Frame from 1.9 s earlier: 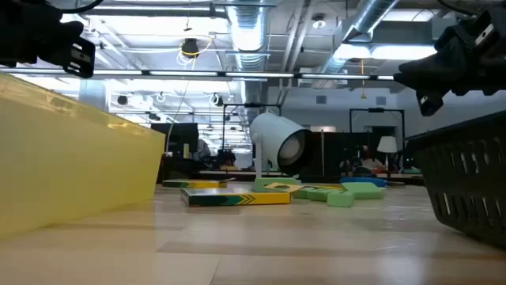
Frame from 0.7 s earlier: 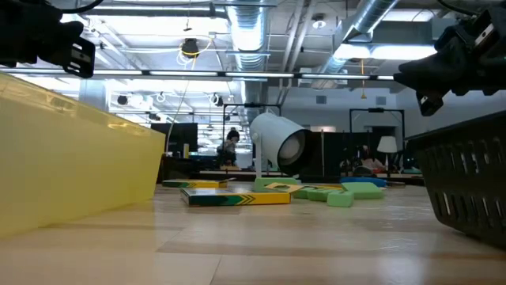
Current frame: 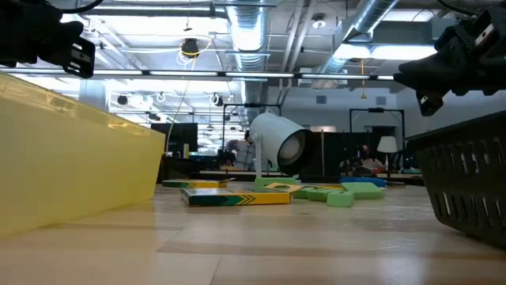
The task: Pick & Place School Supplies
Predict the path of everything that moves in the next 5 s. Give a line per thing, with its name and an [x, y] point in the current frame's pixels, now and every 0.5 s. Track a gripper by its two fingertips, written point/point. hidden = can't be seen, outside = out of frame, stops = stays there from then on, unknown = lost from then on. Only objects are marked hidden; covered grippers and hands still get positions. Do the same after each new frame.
robot's left gripper: [81, 28]/[63, 18] [81, 28]/[63, 18] [81, 28]/[63, 18] [81, 28]/[63, 18] [81, 28]/[63, 18] [81, 28]/[63, 18] [81, 28]/[63, 18] outside outside outside outside
robot's right gripper: [399, 71]/[395, 78] [399, 71]/[395, 78] [399, 71]/[395, 78] [399, 71]/[395, 78] [399, 71]/[395, 78] [399, 66]/[394, 73] [411, 7]/[404, 16] [405, 11]/[400, 21] [410, 4]/[404, 14] outside outside

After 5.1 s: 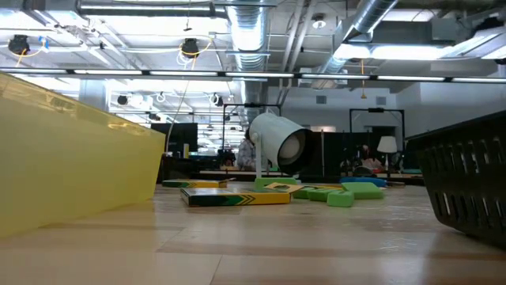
robot's left gripper: outside [216, 36]/[216, 26] [217, 65]/[218, 60] [215, 73]/[216, 68] [215, 74]/[217, 69] [216, 74]/[219, 70] [212, 78]/[216, 74] stops
robot's right gripper: outside [352, 21]/[354, 26] [371, 93]/[373, 95] [361, 132]/[362, 133] [312, 89]/[312, 96] [335, 115]/[335, 119] [349, 148]/[351, 154] [354, 165]/[357, 169] [363, 170]/[366, 174] [363, 179]/[366, 182] [364, 179]/[369, 182]

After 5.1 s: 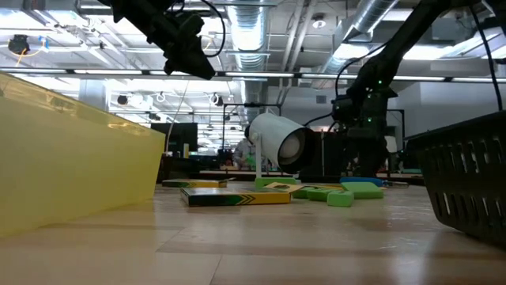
blue-handled pliers: [370, 182] [370, 182] [366, 175] [365, 110] [364, 45] [411, 8] hidden hidden hidden hidden [494, 83]
black plastic basket: [466, 179] [466, 179] [466, 179] [466, 179] [466, 179] [466, 179] [466, 179] [466, 179] [466, 179] [463, 179] [451, 180]
robot's left gripper: [211, 79]/[214, 75] [206, 84]/[209, 81] [206, 84]/[209, 81] [206, 84]/[210, 81] [208, 82]/[211, 79] [210, 81]/[213, 77] [213, 78]/[216, 72] [226, 101]/[229, 95] [231, 85]/[234, 77] [233, 81]/[236, 72] [234, 80]/[237, 72]
robot's right gripper: [362, 181]/[367, 184] [363, 191]/[367, 192] [358, 180]/[359, 180] [343, 122]/[344, 124] [349, 52]/[350, 55] [375, 18]/[375, 23] outside outside outside outside [504, 64]/[488, 69]

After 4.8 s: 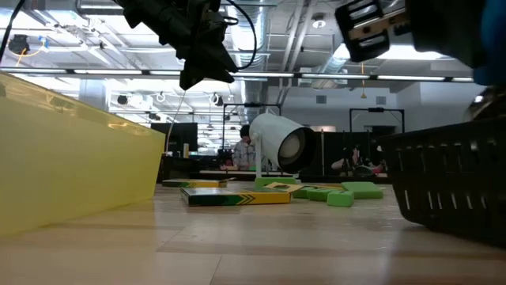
blue-handled pliers: [494, 83] hidden [492, 131] [467, 131] [444, 148] [445, 161] [456, 162] [463, 163] stops
black plastic basket: [452, 180] [449, 180] [441, 181] [432, 180] [426, 176] [427, 175] [432, 177] stops
robot's right gripper: outside outside outside [447, 185]/[436, 186] [461, 197]/[392, 202] [469, 185]/[408, 198] [486, 167]/[422, 186] [500, 68]/[439, 107] outside/[500, 148] [489, 149]/[501, 157] outside

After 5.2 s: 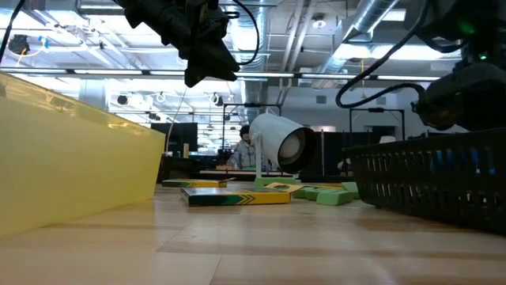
blue-handled pliers: [463, 163] [463, 163] [463, 163] [463, 162] [463, 130] [465, 108] [468, 105] [463, 103] [448, 106] [452, 115] [448, 128]
robot's left gripper: [236, 78]/[239, 70] [236, 79]/[238, 71] [237, 94]/[240, 87] [247, 67]/[249, 59] [234, 32]/[234, 29] [234, 34]/[235, 31] [233, 40]/[234, 37] [234, 45]/[235, 42] [234, 45]/[235, 42] [235, 51]/[236, 48] [237, 56]/[238, 53]
robot's right gripper: outside outside outside [494, 202]/[497, 203] [431, 135]/[434, 137] [399, 56]/[402, 60] [415, 68]/[419, 74] [408, 85]/[412, 90] [390, 101]/[394, 106] [413, 111]/[416, 115] [409, 114]/[415, 121]

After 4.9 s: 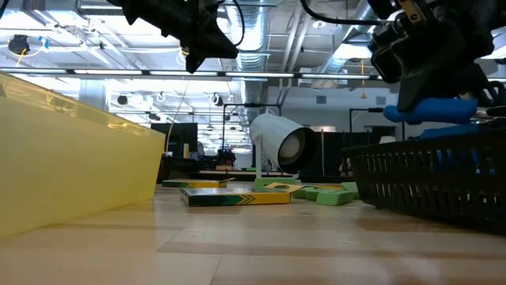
blue-handled pliers: [451, 121] [439, 154] stops
robot's left gripper: [237, 56]/[238, 53] [237, 56]/[238, 54] [237, 56]/[238, 53] [234, 81]/[235, 78] [249, 105]/[251, 96] [250, 123]/[255, 114] [220, 140]/[229, 136] [236, 127]/[244, 120] [234, 96]/[241, 88] [226, 90]/[234, 82] [197, 118]/[204, 112]
robot's right gripper: [411, 115]/[414, 119] [401, 103]/[422, 132] [320, 69]/[333, 95] [298, 59]/[307, 78] [308, 58]/[312, 76] [318, 55]/[318, 72] [318, 50]/[318, 67] [316, 51]/[317, 69] [295, 53]/[296, 74] [286, 73]/[291, 91] [239, 86]/[246, 107]

